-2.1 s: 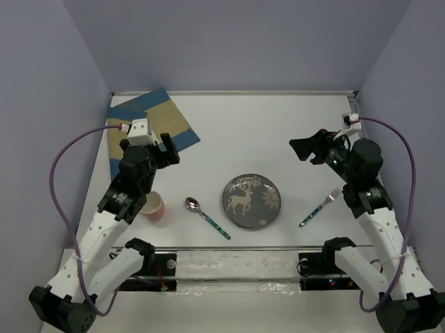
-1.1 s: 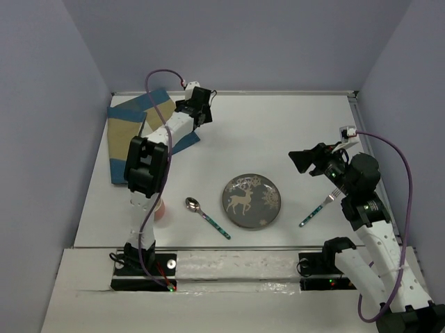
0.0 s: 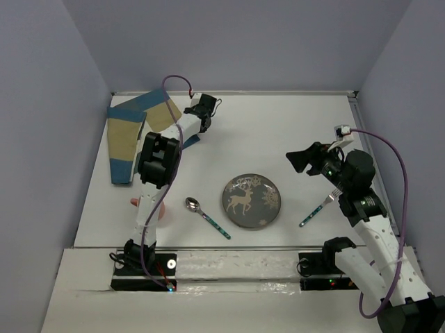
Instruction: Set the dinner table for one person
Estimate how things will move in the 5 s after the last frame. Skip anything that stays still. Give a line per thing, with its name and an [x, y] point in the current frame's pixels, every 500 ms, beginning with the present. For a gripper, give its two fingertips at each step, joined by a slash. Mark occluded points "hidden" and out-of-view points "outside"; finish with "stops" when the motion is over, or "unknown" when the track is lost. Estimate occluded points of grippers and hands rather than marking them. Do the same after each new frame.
blue and tan striped placemat: [147, 133] [160, 134] [197, 136] [224, 138] [224, 138] [224, 138] [224, 138] [225, 138] [229, 138] stops
robot's left gripper: [188, 130]/[194, 130] [207, 132]/[207, 132] [256, 125]/[271, 129] [205, 126]/[214, 127] [213, 120]/[222, 122] [213, 120]/[222, 122] [215, 119]/[220, 120] [212, 119]/[221, 121] [218, 119]/[228, 121] [223, 120]/[232, 121] [233, 110]/[242, 111]
robot's right gripper: [286, 153]/[298, 152] [285, 153]/[298, 152] [291, 148]/[304, 151] [284, 155]/[294, 159] [273, 154]/[282, 157] [268, 153]/[277, 156] [267, 151]/[274, 153] [265, 153]/[271, 154] [270, 155]/[270, 155] stops

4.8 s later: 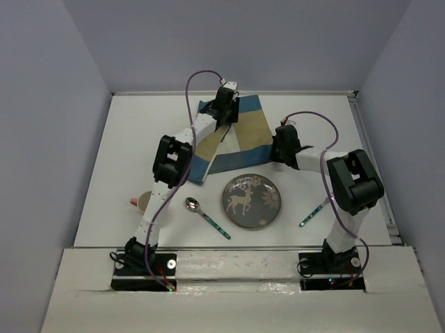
blue and tan striped placemat: [230, 138] [232, 138] [234, 138] [239, 137] [232, 137] [230, 137] [232, 138] [233, 138] [235, 137] [236, 134] [240, 123]
robot's left gripper: [227, 116]/[236, 117] [231, 116]/[238, 117] [230, 120]/[230, 120] [205, 100]/[205, 100] [153, 102]/[172, 98] [173, 132]/[193, 129] [177, 173]/[191, 170] [181, 175]/[191, 171] [177, 177]/[187, 174] [182, 171]/[182, 171] [187, 114]/[187, 114]
robot's right gripper: [273, 155]/[273, 155] [274, 157]/[274, 157] [277, 158]/[277, 158] [284, 158]/[284, 158] [290, 155]/[290, 155] [289, 153]/[289, 153] [290, 148]/[290, 148] [291, 151]/[291, 151] [292, 157]/[292, 157] [292, 157]/[292, 157] [291, 121]/[291, 121]

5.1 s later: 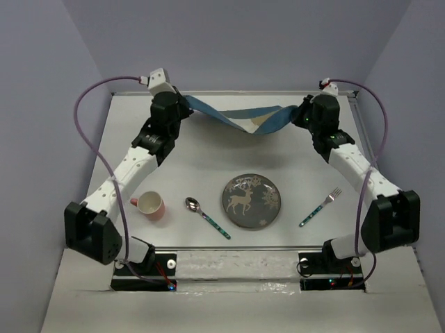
blue and tan striped placemat: [243, 119] [237, 120] [232, 121] [235, 115] [235, 130] [236, 139] [236, 143] stops
robot's left gripper: [183, 98]/[183, 98] [167, 86]/[167, 86] [166, 75]/[166, 75] [174, 113]/[174, 113] [185, 157]/[185, 157] [182, 170]/[182, 170] [182, 173]/[182, 173] [172, 169]/[189, 159] [167, 136]/[187, 129] [160, 133]/[184, 133] [159, 135]/[183, 136]
robot's right gripper: [295, 110]/[295, 110] [309, 90]/[309, 90] [300, 80]/[300, 80] [297, 109]/[297, 109] [289, 154]/[289, 154] [291, 166]/[291, 166] [291, 171]/[291, 171] [285, 167]/[301, 174] [286, 162]/[304, 168] [272, 195]/[285, 200] [268, 197]/[273, 199]

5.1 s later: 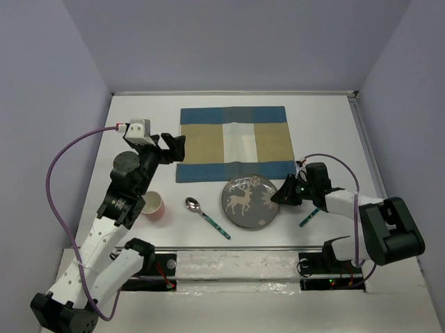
grey reindeer plate: [250, 202] [249, 199] [240, 144] [237, 134] [235, 138] stops
robot's left gripper: [159, 135]/[183, 136] [154, 134]/[179, 134] [148, 134]/[173, 134] [147, 134]/[172, 134] [149, 134]/[174, 134] [149, 134]/[174, 134] [144, 134]/[169, 133] [125, 136]/[151, 130] [105, 142]/[130, 132] [101, 145]/[127, 135] [99, 147]/[124, 137]
robot's right gripper: [270, 198]/[272, 199] [271, 198]/[271, 198] [262, 141]/[262, 141] [256, 132]/[256, 132] [254, 140]/[254, 140] [252, 135]/[265, 143] [266, 140]/[282, 146] [220, 155]/[237, 153] [167, 167]/[183, 161] [150, 195]/[166, 186] [158, 198]/[158, 198]

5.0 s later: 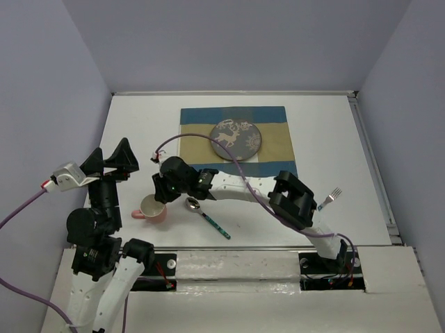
pink mug: [152, 209] [160, 197] [245, 98] [274, 112] stops
robot's left gripper: [99, 146]/[124, 137] [99, 147]/[124, 137] [116, 144]/[142, 140] [126, 142]/[151, 140] [128, 141]/[154, 139] stops
robot's right gripper: [156, 199]/[159, 197] [163, 188]/[163, 188] [261, 92]/[261, 92] [285, 107]/[285, 107] [287, 105]/[287, 105] [284, 103]/[289, 104] [280, 103]/[294, 106] [223, 176]/[235, 170] [204, 206]/[216, 197] [197, 209]/[209, 198] [200, 214]/[209, 205]

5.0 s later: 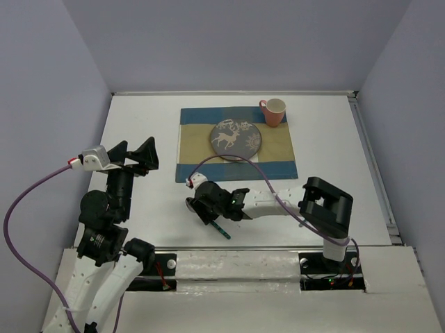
spoon with teal handle: [207, 217] [214, 203] [234, 169] [269, 151] [268, 143] stops
robot's left gripper: [126, 140]/[152, 136] [126, 140]/[152, 136] [125, 141]/[151, 138] [125, 142]/[151, 140] [125, 142]/[151, 140] [126, 142]/[151, 140] [126, 142]/[151, 140] [123, 145]/[148, 146] [112, 156]/[133, 162] [108, 159]/[129, 165] [107, 159]/[128, 165]
robot's right gripper: [200, 215]/[209, 206] [210, 221]/[210, 221] [235, 171]/[235, 171] [270, 153]/[270, 153] [270, 143]/[271, 143] [269, 146]/[269, 146] [265, 146]/[275, 147] [287, 160]/[298, 164] [311, 195]/[325, 207] [310, 207]/[316, 212] [310, 209]/[311, 210]

